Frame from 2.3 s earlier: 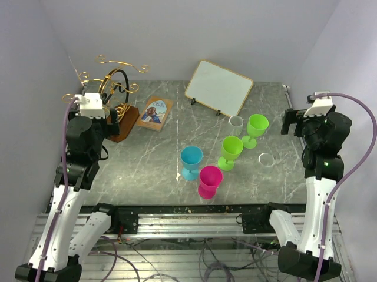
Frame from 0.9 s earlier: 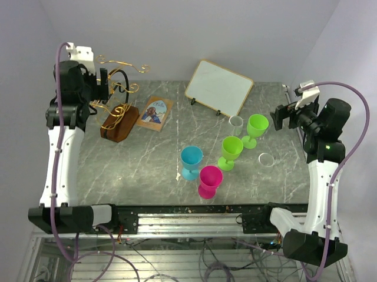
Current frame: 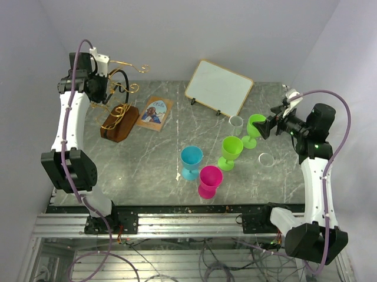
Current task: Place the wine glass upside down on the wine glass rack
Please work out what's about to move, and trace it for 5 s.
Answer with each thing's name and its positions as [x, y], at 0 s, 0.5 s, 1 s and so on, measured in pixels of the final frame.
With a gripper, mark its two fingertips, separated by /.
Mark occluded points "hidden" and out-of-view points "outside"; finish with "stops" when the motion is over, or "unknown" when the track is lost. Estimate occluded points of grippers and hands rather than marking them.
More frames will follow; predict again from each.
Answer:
gold wire glass rack with wooden base: [114, 106] [115, 108] [121, 109] [135, 113] [145, 115] [153, 117] [156, 119] stops
small brown picture book: [155, 113] [155, 113] [158, 113] [168, 113] [176, 112] [181, 112] stops
robot's left gripper: [101, 95]/[106, 96] [104, 98]/[107, 99] [120, 100]/[123, 101] [136, 106]/[139, 106] [142, 106]/[145, 106] [146, 108]/[150, 109] [150, 122]/[161, 121] [147, 123]/[161, 123] [141, 117]/[158, 121] [141, 111]/[157, 117] [141, 108]/[156, 114]
robot's right gripper: [253, 122]/[270, 109] [252, 124]/[268, 111] [251, 125]/[267, 112] [250, 127]/[266, 113] [250, 128]/[266, 114] [249, 131]/[265, 117] [251, 131]/[268, 118] [250, 132]/[267, 119] [250, 132]/[267, 119] [248, 135]/[265, 122] [248, 136]/[265, 123]

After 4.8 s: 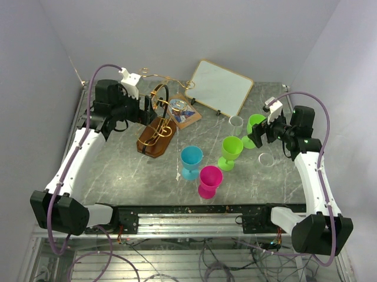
green plastic wine glass: [255, 130] [255, 130] [255, 130] [255, 130] [255, 130] [255, 130] [255, 130] [255, 130] [256, 128] [272, 92] [252, 78]
robot's left gripper: [141, 108]/[157, 115] [143, 109]/[157, 115] [146, 114]/[159, 119] [150, 118]/[163, 124] [137, 104]/[154, 112] [124, 91]/[145, 101] [126, 82]/[146, 93] [128, 79]/[148, 88] [126, 77]/[147, 86] [127, 72]/[148, 80] [149, 62]/[167, 66]
robot's right gripper: [248, 135]/[265, 122] [248, 137]/[264, 124] [248, 137]/[265, 124] [251, 133]/[269, 121] [260, 127]/[281, 119] [267, 117]/[285, 113] [265, 120]/[274, 119] [265, 121]/[269, 121] [266, 121]/[267, 121] [287, 86]/[288, 86] [263, 53]/[264, 52]

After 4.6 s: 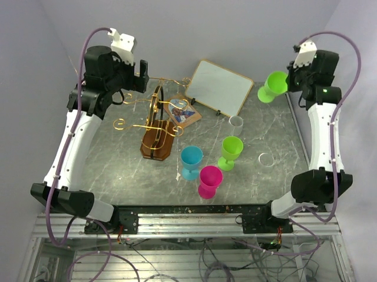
green plastic wine glass: [274, 86] [249, 76] [224, 66] [212, 62] [212, 63] [207, 63] [175, 53] [117, 40] [94, 46] [109, 59] [130, 66]
robot's left gripper: [128, 70]/[149, 78] [153, 62]/[170, 66] [179, 67]/[190, 68] [185, 69]/[191, 68] [188, 70]/[190, 70] [190, 72]/[190, 72] [151, 56]/[151, 56] [93, 46]/[93, 46] [66, 41]/[66, 41] [98, 48]/[98, 48] [123, 51]/[123, 51]
robot's right gripper: [287, 80]/[288, 80] [259, 52]/[260, 52] [233, 51]/[234, 50] [230, 53]/[230, 52] [229, 54]/[230, 53] [229, 56]/[229, 55] [227, 65]/[245, 51] [237, 82]/[258, 68] [243, 87]/[264, 72] [244, 90]/[264, 77] [245, 92]/[265, 78]

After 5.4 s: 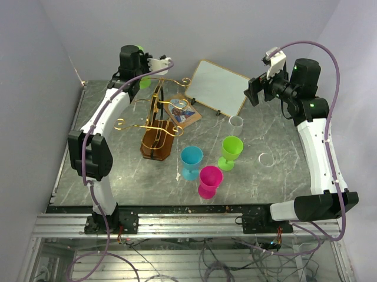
green plastic wine glass: [141, 70] [149, 79] [148, 85] [147, 90] [145, 92] [142, 94] [141, 94] [142, 92] stops
robot's left gripper: [136, 55]/[136, 55] [145, 63]/[145, 63] [145, 70]/[145, 70] [143, 73]/[143, 73] [140, 75]/[140, 75] [137, 77]/[137, 77] [133, 77]/[133, 77] [134, 75]/[134, 75] [137, 76]/[137, 76] [140, 76]/[140, 77] [141, 76]/[142, 79]

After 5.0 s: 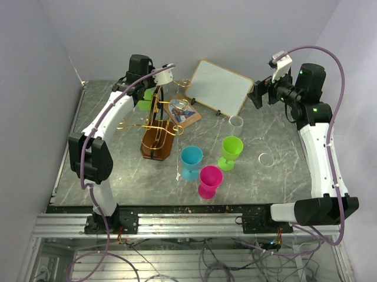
green plastic wine glass: [230, 152] [230, 152] [230, 152] [230, 152] [230, 152] [230, 152] [230, 152] [230, 151] [224, 131] [223, 98] [223, 70]
robot's left gripper: [141, 76]/[142, 79] [142, 74]/[144, 78] [143, 73]/[147, 79] [137, 63]/[150, 76] [130, 65]/[150, 78] [122, 70]/[142, 84] [122, 71]/[142, 84] [122, 73]/[143, 85] [120, 69]/[141, 81] [132, 66]/[154, 76] [165, 64]/[180, 68]
robot's right gripper: [248, 94]/[268, 81] [248, 94]/[268, 82] [248, 95]/[268, 82] [249, 96]/[269, 83] [237, 132]/[250, 118] [238, 144]/[245, 136] [237, 143]/[241, 139] [236, 142]/[237, 141] [232, 128]/[232, 127] [233, 94]/[234, 93] [238, 63]/[239, 62]

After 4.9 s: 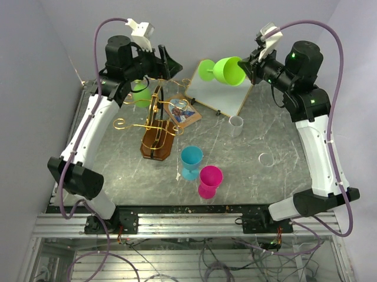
green plastic wine glass: [223, 70] [220, 70] [219, 72] [219, 72] [196, 58] [173, 44] [164, 36] [177, 59] [182, 73] [183, 79] [183, 86]
robot's left gripper: [168, 64]/[183, 68] [190, 69]/[198, 71] [196, 75]/[198, 75] [199, 76]/[199, 76] [172, 65]/[172, 65] [132, 36]/[132, 36] [146, 31]/[146, 31] [170, 51]/[170, 51] [175, 62]/[175, 62] [178, 69]/[178, 69] [179, 73]/[179, 73]
robot's right gripper: [238, 62]/[239, 61] [236, 61]/[237, 60] [234, 63]/[235, 62] [235, 65]/[238, 63] [234, 79]/[253, 66] [238, 115]/[255, 102] [244, 117]/[262, 106] [242, 122]/[258, 111] stops

